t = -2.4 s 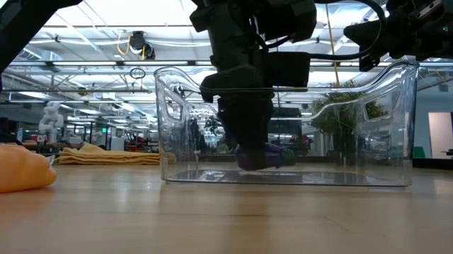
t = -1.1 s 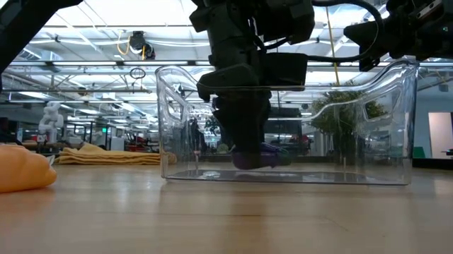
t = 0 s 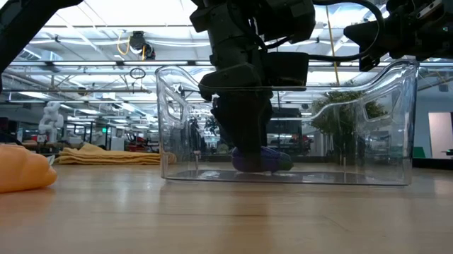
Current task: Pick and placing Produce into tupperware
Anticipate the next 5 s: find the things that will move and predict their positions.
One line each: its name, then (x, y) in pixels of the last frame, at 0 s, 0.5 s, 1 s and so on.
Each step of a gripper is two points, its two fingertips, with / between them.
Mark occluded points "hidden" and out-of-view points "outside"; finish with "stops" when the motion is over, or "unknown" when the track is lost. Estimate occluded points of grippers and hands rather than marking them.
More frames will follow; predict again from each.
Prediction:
robot's left gripper: (263, 166)/(255, 170) (262, 165)/(252, 171) (266, 150)/(256, 155) (267, 140)/(257, 144) (265, 140)/(260, 143) (263, 141)/(262, 141) (261, 141)/(261, 141) (248, 83)/(248, 83) outside outside outside

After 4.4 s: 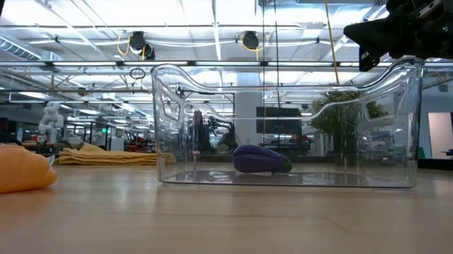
robot's left gripper: outside outside outside outside outside outside (127, 14)/(127, 14) (123, 47)/(123, 47) (120, 58)/(119, 57) (120, 63)/(119, 62) (122, 64)/(120, 64)
robot's right gripper: (346, 42)/(346, 42) (346, 42)/(346, 42) (346, 42)/(346, 42) (346, 42)/(346, 42) (345, 43)/(345, 43) (344, 46)/(344, 46) (343, 46)/(343, 46) (343, 43)/(343, 43) (344, 47)/(344, 47) (367, 30)/(367, 30) (375, 17)/(375, 17)

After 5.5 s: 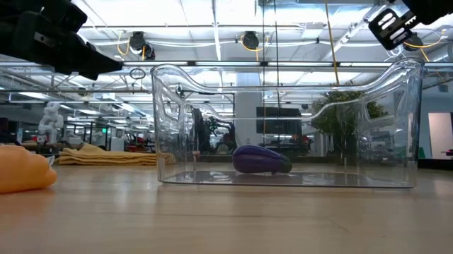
robot's left gripper: (121, 68)/(119, 67) (122, 68)/(120, 67) (122, 68)/(120, 67) (121, 71)/(119, 70) (121, 71)/(119, 71) (120, 72)/(118, 71) (120, 72)/(118, 71) (120, 79)/(119, 79) stops

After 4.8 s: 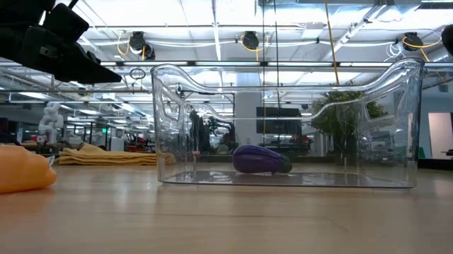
robot's right gripper: outside outside outside outside outside outside outside outside outside outside outside/(438, 36)

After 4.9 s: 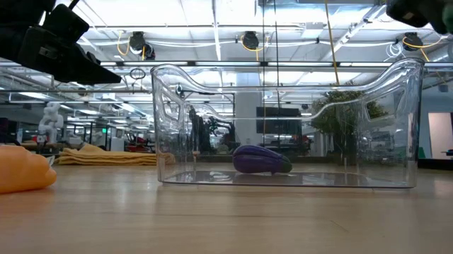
green toy watermelon: (452, 18) (433, 0) (401, 0) hidden hidden hidden hidden hidden hidden (308, 28) (307, 33)
robot's right gripper: outside/(449, 44) outside/(413, 21) outside/(386, 28) outside outside outside outside outside outside/(269, 10) (294, 22)/(285, 47) (304, 38)/(295, 59)

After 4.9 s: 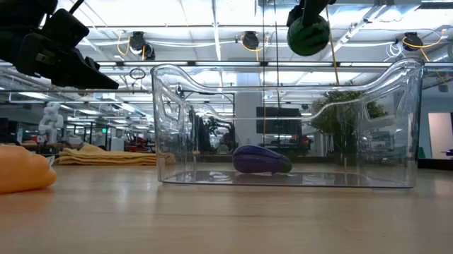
green toy watermelon: (309, 35) (301, 27) (298, 45) (286, 63) (293, 67) (305, 67) (316, 67) (321, 82) (319, 101) (320, 105) (323, 120)
robot's right gripper: (304, 38)/(296, 58) (296, 28)/(287, 51) (294, 49)/(281, 69) (273, 63)/(264, 80) (279, 70)/(278, 91) (297, 68)/(292, 91) (312, 68)/(298, 88) (321, 88)/(298, 102) (322, 112)/(293, 120) (325, 114)/(293, 122) (326, 125)/(291, 132)

